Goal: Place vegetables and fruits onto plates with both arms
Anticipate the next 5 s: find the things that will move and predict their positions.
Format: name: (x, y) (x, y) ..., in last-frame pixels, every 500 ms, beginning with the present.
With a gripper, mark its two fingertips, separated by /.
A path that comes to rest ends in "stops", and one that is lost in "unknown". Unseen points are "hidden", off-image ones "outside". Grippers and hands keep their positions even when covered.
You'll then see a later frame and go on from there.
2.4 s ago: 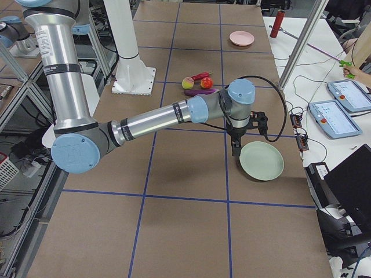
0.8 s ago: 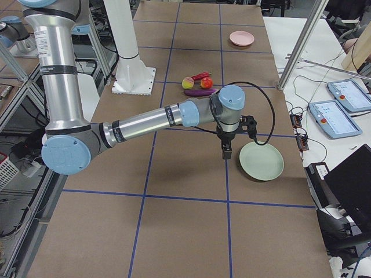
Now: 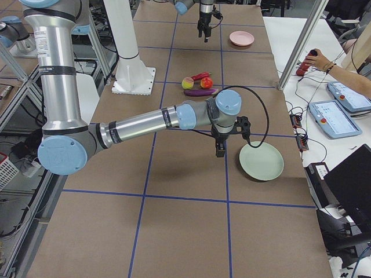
red chili pepper: (201, 76) (201, 76) (201, 76) (201, 76) (203, 75) (211, 59) (220, 44) (228, 35) (236, 34) (240, 36) (242, 37)
robot's left gripper: (200, 39)/(205, 43) (202, 59)/(208, 66) (200, 69)/(207, 76) (201, 75)/(207, 81) (207, 74)/(210, 77) (218, 57)/(222, 59) (224, 37)/(226, 38) (231, 33)/(233, 35) (240, 34)/(241, 36) (244, 32)/(246, 34) (245, 28)/(249, 34)
robot's right gripper: (216, 136)/(218, 154) (209, 130)/(210, 147) (208, 125)/(208, 142) (207, 124)/(208, 140) (205, 123)/(206, 139) (206, 118)/(207, 133) (205, 100)/(205, 113) (195, 87)/(193, 99) (195, 77)/(192, 89) (200, 74)/(196, 85) (204, 75)/(201, 86)

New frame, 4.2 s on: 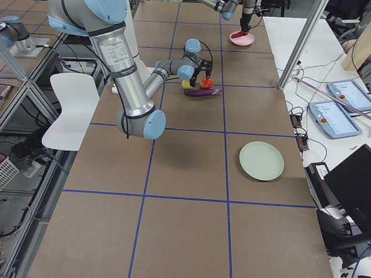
red pomegranate: (206, 83) (206, 83) (206, 83) (207, 83) (210, 83) (220, 83) (235, 98) (253, 124) (263, 142) (265, 152) (263, 155)
robot's left gripper: (242, 33)/(243, 36) (245, 30)/(247, 33) (245, 28)/(250, 34) (245, 28)/(250, 34) (246, 29)/(251, 34) (241, 39)/(248, 43) (226, 61)/(234, 66) (212, 75)/(219, 81) (207, 83)/(213, 90) (205, 86)/(210, 93) (204, 88)/(209, 95)
robot's right gripper: (197, 75)/(194, 86) (202, 75)/(199, 86) (206, 75)/(203, 85) (209, 76)/(206, 86) (209, 79)/(207, 87) (218, 76)/(215, 84) (240, 90)/(237, 100) (260, 119)/(258, 129) (268, 142)/(266, 151) (268, 147)/(266, 157) (271, 141)/(270, 154)

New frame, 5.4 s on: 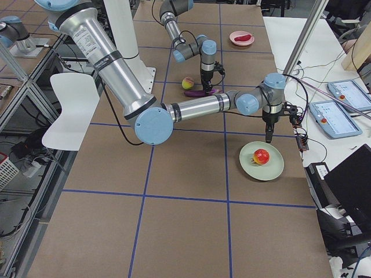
purple eggplant: (201, 93) (217, 77) (233, 60) (245, 48) (246, 44) (246, 41) stops
robot's left gripper: (205, 92)/(207, 95) (215, 85)/(217, 88) (236, 64)/(239, 66) (250, 42)/(252, 44) (253, 27)/(255, 29) (251, 28)/(253, 30) (249, 31)/(252, 35) (247, 32)/(252, 38) stops
robot's right gripper: (268, 128)/(267, 141) (241, 106)/(238, 119) (218, 87)/(214, 100) (205, 76)/(200, 88) (196, 71)/(191, 82) (194, 73)/(190, 83) (194, 73)/(190, 84) (195, 72)/(191, 81) (194, 75)/(190, 84) (192, 78)/(189, 87) (191, 80)/(188, 87)

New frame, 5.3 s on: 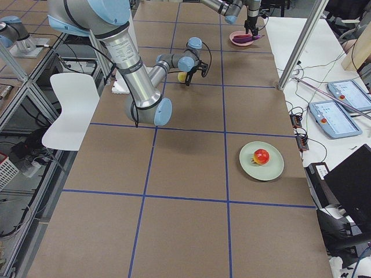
yellow-pink peach: (184, 77) (186, 77) (188, 81) (189, 88) (188, 86) (187, 85) (187, 83) (187, 83) (187, 83) (191, 84) (213, 93)
robot's left gripper: (246, 34)/(252, 40) (245, 35)/(251, 40) (244, 37)/(250, 42) (243, 37)/(249, 42) (242, 39)/(248, 44) stops
robot's right gripper: (189, 81)/(187, 86) (190, 79)/(190, 81) (196, 70)/(192, 78) (195, 69)/(190, 78) (198, 69)/(194, 78) (197, 71)/(192, 80) (195, 73)/(191, 82) (191, 75)/(187, 84) (188, 77)/(184, 86) (187, 78)/(184, 86) (206, 82)/(204, 90)

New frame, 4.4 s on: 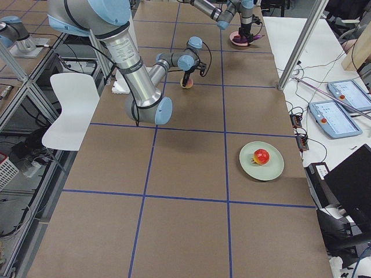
red pomegranate: (261, 156) (261, 156) (261, 156) (261, 156) (262, 159) (264, 169) (262, 169) (259, 169) (256, 168) stops
yellow-pink peach: (187, 83) (209, 92) (229, 104) (245, 123) (258, 141) (258, 153) (257, 152) (255, 150) (254, 148) stops
robot's left gripper: (241, 41)/(248, 46) (242, 41)/(249, 46) (240, 43)/(247, 47) (239, 44)/(245, 49) (238, 45)/(245, 49) (238, 45)/(245, 49) (238, 44)/(244, 48) (232, 37)/(235, 42) (224, 22)/(225, 27) (218, 12)/(218, 16) outside/(212, 4)
robot's right gripper: (186, 79)/(184, 86) (201, 79)/(198, 87) (232, 101)/(232, 110) (252, 124)/(253, 133) (255, 135)/(256, 144) (254, 140)/(256, 151) (255, 135)/(257, 146) (250, 119)/(251, 132) (229, 114)/(230, 128) (218, 126)/(219, 141) (212, 139)/(213, 156)

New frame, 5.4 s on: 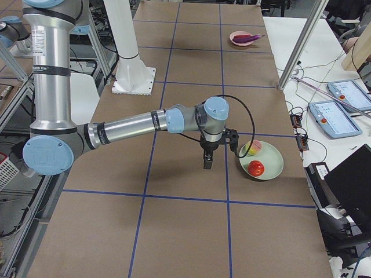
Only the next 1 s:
robot's right gripper: (206, 151)/(206, 168) (201, 157)/(201, 175) (196, 163)/(195, 182)

